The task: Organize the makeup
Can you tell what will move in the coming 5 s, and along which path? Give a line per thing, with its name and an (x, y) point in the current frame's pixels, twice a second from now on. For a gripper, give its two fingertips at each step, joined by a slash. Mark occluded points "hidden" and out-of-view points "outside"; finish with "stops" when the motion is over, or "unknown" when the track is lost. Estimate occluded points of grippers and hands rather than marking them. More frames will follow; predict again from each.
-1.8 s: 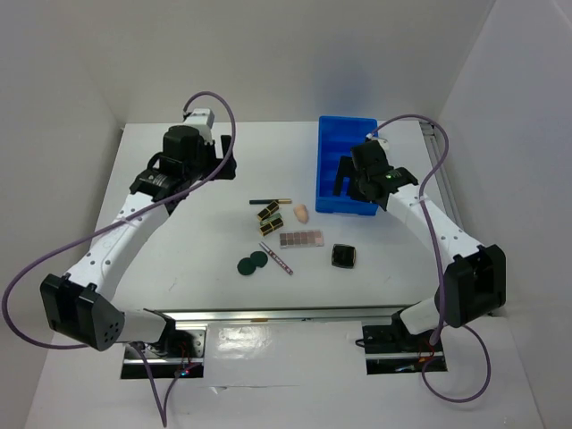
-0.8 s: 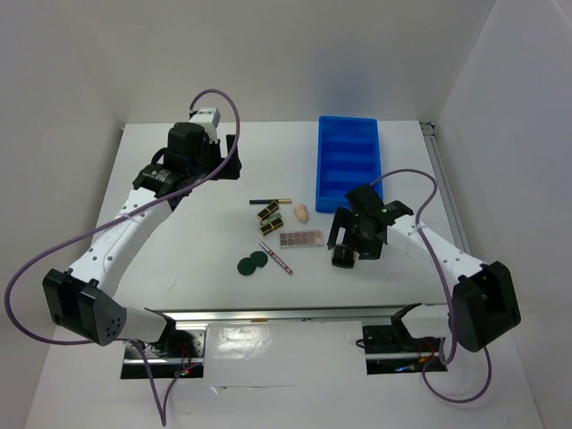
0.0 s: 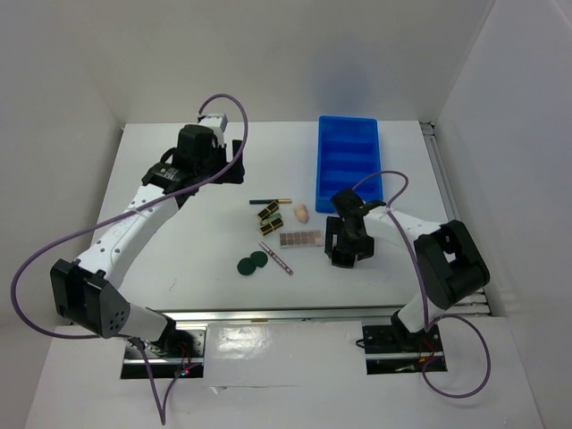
black square compact: (343, 256) (336, 200) hidden hidden hidden (339, 137) stops
beige makeup sponge: (301, 214) (301, 214) (301, 214) (301, 214) (301, 214) (301, 214) (301, 214) (301, 214) (301, 214) hidden (342, 147)
robot's left gripper: (213, 168)/(243, 170) (214, 169)/(244, 172) (210, 166)/(240, 169) (211, 174)/(241, 177) (211, 176)/(241, 178) (212, 177)/(242, 178) (208, 178)/(239, 177) (199, 177)/(230, 175) (200, 178)/(231, 176) (216, 196)/(243, 197) (225, 196)/(252, 197)
robot's right gripper: (331, 255)/(357, 258) (330, 226)/(352, 228) (328, 134)/(349, 137) (336, 129)/(356, 132) (338, 127)/(357, 130) (335, 125)/(358, 128) (318, 131)/(334, 132) (287, 215)/(306, 210) (293, 219)/(307, 215) (299, 214)/(299, 214) (307, 165)/(307, 165)

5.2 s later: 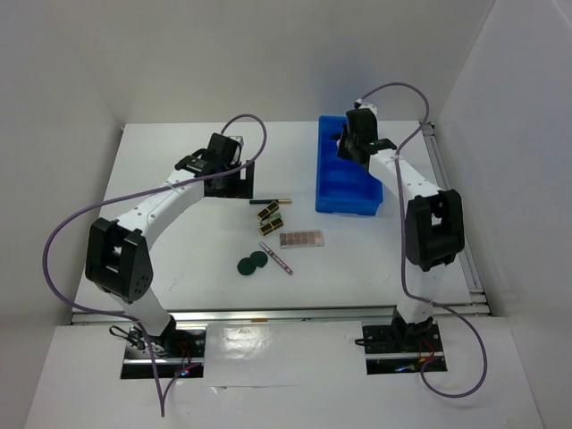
blue compartment tray: (349, 165) (349, 162) (350, 161) (351, 161) (352, 165) (353, 177) stops
beige makeup sponge: (342, 147) (350, 151) (350, 142) (350, 136) (347, 152) (348, 164) (367, 169) stops
robot's left gripper: (223, 195)/(250, 196) (224, 197)/(251, 198) (225, 193)/(252, 194) (226, 192)/(253, 193) (226, 192)/(253, 193) (226, 196)/(253, 197) (213, 193)/(242, 192) (158, 185)/(184, 169) (161, 188)/(186, 171) (169, 193)/(193, 179) (176, 201)/(201, 188)
robot's right gripper: (342, 152)/(342, 152) (351, 154)/(351, 154) (352, 152)/(352, 152) (350, 136)/(350, 136) (348, 158)/(348, 158) (340, 159)/(354, 165) (315, 131)/(335, 133) (254, 241)/(272, 233) (252, 266)/(263, 259) (254, 257)/(254, 257) (243, 246)/(252, 241)

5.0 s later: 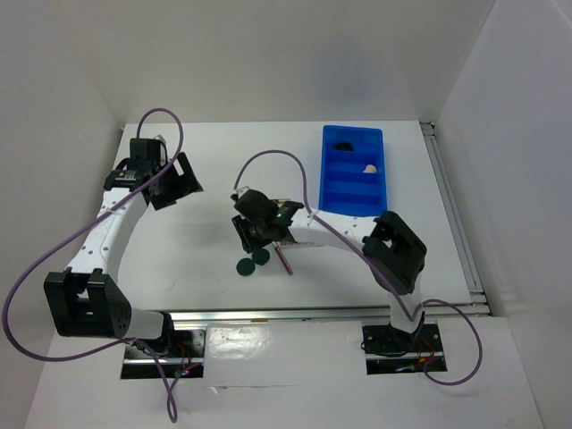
dark green round puff: (261, 256) (260, 256) (260, 256) (259, 256) (259, 256) (256, 257) (258, 258) (266, 260) (266, 258) (285, 212) (326, 174)
robot's left gripper: (176, 201)/(201, 188) (176, 200)/(201, 188) (177, 199)/(202, 187) (177, 199)/(202, 187) (177, 199)/(202, 187) (177, 201)/(202, 188) (177, 201)/(202, 189) (177, 201)/(202, 188) (177, 201)/(202, 188) (178, 201)/(203, 189) (194, 202)/(218, 193)
robot's right gripper: (245, 248)/(254, 243) (252, 257)/(260, 254) (257, 253)/(257, 253) (256, 243)/(256, 243) (246, 255)/(265, 246) (247, 251)/(258, 247) (249, 252)/(263, 246) (257, 258)/(269, 253) (264, 254)/(264, 254) (310, 172)/(310, 172) (347, 146)/(347, 146)

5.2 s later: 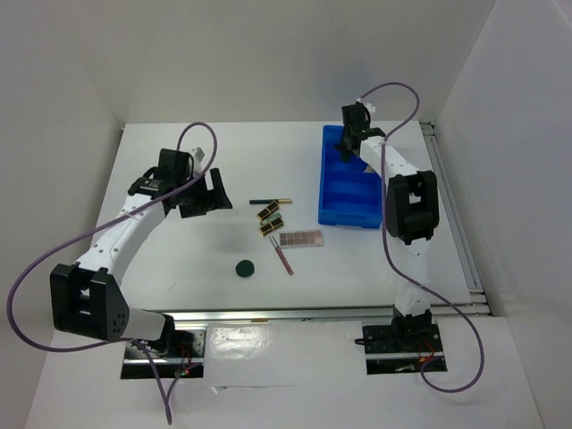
beige makeup sponge: (370, 169) (370, 169) (370, 169) hidden hidden hidden hidden (353, 164) hidden hidden (346, 164)
dark green round puff: (346, 156) (341, 156) (351, 174) (366, 191) (365, 191) (363, 189) (360, 189) (358, 189) (358, 189) (358, 189) (354, 188)
robot's left gripper: (206, 212)/(230, 206) (206, 204)/(232, 200) (203, 190)/(230, 185) (203, 192)/(230, 187) (203, 193)/(230, 189) (203, 193)/(230, 189) (203, 193)/(230, 189) (202, 193)/(229, 189) (202, 187)/(230, 181) (199, 191)/(228, 185) (195, 193)/(224, 187)
robot's right gripper: (348, 150)/(348, 150) (342, 143)/(354, 146) (347, 148)/(350, 149) (351, 169)/(365, 172) (351, 178)/(370, 183) (349, 188)/(366, 192) (354, 184)/(354, 184) (357, 152)/(357, 152) (338, 172)/(352, 175) (330, 182)/(351, 188) (345, 190)/(349, 190)

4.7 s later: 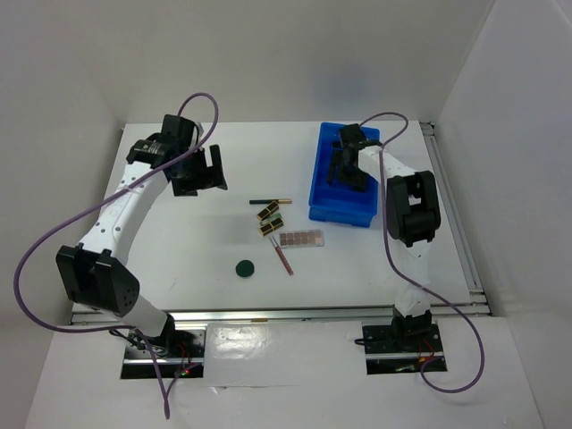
dark green round puff: (358, 189) (351, 187) (342, 186) (341, 186) (341, 187) (341, 184) (343, 167) (348, 152) (349, 164) hidden (349, 166)
robot's left gripper: (198, 193)/(226, 187) (194, 194)/(223, 188) (194, 194)/(223, 188) (194, 194)/(223, 188) (193, 194)/(222, 188) (192, 194)/(222, 188) (192, 194)/(221, 188) (192, 194)/(221, 188) (192, 194)/(222, 188) (190, 200)/(219, 193) (175, 175)/(205, 162)
robot's right gripper: (332, 186)/(352, 190) (348, 190)/(348, 190) (350, 177)/(350, 177) (340, 174)/(355, 177) (328, 193)/(346, 195) (340, 194)/(340, 194) (340, 166)/(340, 166) (350, 151)/(352, 152) (342, 159)/(358, 163) (319, 161)/(335, 162) (241, 249)/(262, 238)

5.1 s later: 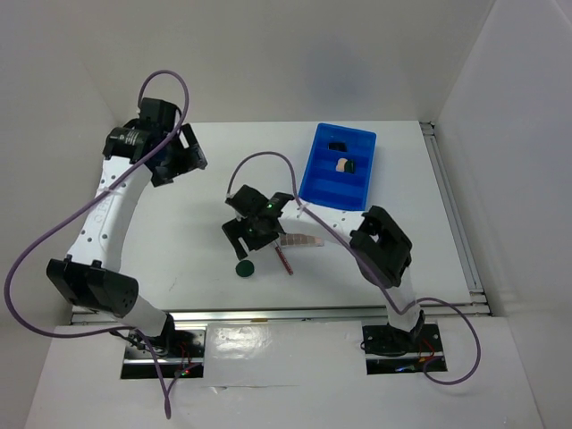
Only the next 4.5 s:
dark green round puff: (245, 268) (246, 268) (261, 245) (329, 158) (347, 165) stops
robot's left gripper: (173, 180)/(202, 166) (170, 182)/(200, 168) (173, 181)/(202, 167) (190, 187)/(218, 176) (206, 193)/(233, 185) (213, 196)/(241, 190) (211, 197)/(239, 192) (202, 201)/(230, 192) (199, 199)/(227, 191) (197, 197)/(225, 187)
robot's right gripper: (240, 258)/(260, 246) (240, 274)/(249, 268) (257, 247)/(257, 247) (335, 152)/(335, 152) (341, 163)/(341, 163) (337, 154)/(346, 157) (281, 211)/(295, 208) (279, 266)/(292, 260) (285, 264)/(285, 264) (295, 217)/(296, 216)

